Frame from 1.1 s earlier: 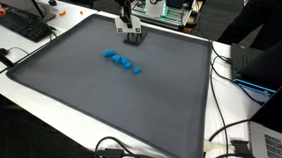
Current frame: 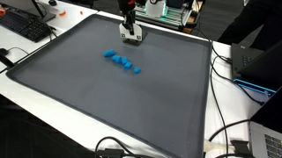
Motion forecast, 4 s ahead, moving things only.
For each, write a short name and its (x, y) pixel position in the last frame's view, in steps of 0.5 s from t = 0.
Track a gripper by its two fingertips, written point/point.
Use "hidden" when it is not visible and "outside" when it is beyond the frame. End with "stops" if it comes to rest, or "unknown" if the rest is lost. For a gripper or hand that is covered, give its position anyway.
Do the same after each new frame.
gripper: (132, 34)/(132, 35) (132, 35)/(132, 36) (131, 36)/(131, 36) (131, 37)/(131, 38) (133, 35)/(130, 39) (132, 26)/(128, 33) (125, 9)/(125, 17) outside/(127, 1) outside/(132, 3)

